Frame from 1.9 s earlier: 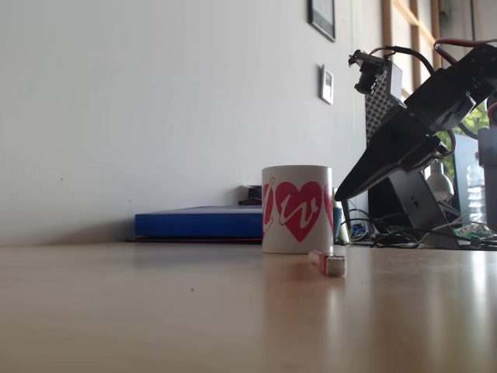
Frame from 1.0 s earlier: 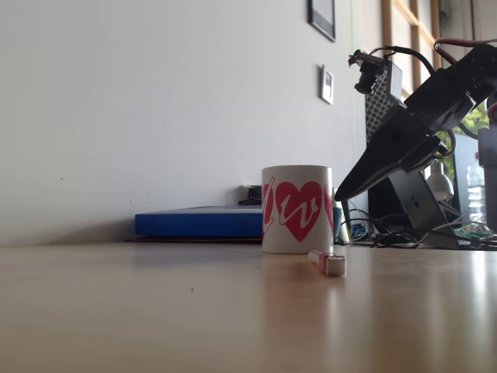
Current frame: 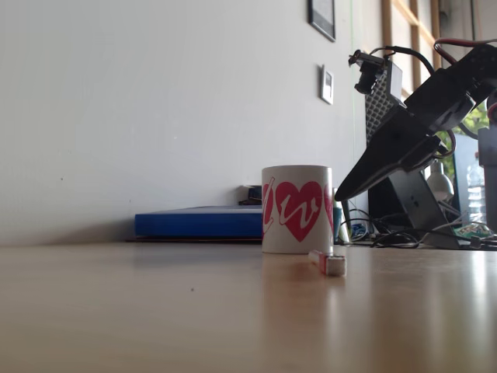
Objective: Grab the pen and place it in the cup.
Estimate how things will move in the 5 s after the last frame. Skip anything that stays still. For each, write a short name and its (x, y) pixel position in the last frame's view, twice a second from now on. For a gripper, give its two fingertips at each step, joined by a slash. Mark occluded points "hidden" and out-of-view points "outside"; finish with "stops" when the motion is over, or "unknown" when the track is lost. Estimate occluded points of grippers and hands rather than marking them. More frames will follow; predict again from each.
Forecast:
gripper: (331, 190)/(331, 190) (331, 190)/(331, 190) (331, 190)/(331, 190) (331, 190)/(331, 190) (331, 190)/(331, 190) (325, 200)/(325, 200) (303, 164)/(275, 156) (268, 139)/(218, 109) (299, 158)/(327, 166) (310, 215)/(364, 203) (288, 213)/(342, 200)

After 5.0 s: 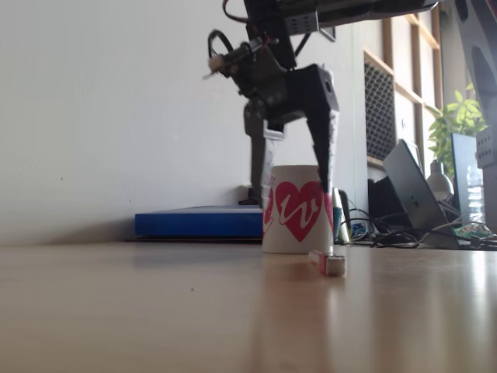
red and white marker pen: (325, 263) (325, 263) (325, 263) (325, 263) (328, 263) (346, 263) (339, 261) (311, 215) (280, 158) (258, 112) (273, 111)
gripper: (288, 213)/(342, 200) (314, 242)/(371, 225) (313, 274)/(369, 267) (313, 278)/(349, 274) (317, 280)/(351, 277) (334, 286)/(352, 283) (334, 286)/(339, 285) (317, 275)/(322, 275) (271, 174)/(274, 174) (270, 132)/(270, 133) (269, 124)/(266, 123)

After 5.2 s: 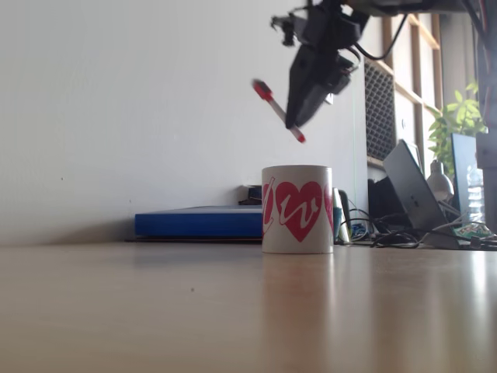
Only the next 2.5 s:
red and white marker pen: (279, 110) (282, 120) (277, 114) (284, 125) (293, 167) (296, 197)
gripper: (289, 134)/(285, 134) (287, 145)/(283, 144) (284, 143)/(280, 142) (296, 146)/(292, 145) (295, 148)/(272, 144) (295, 148)/(271, 144)

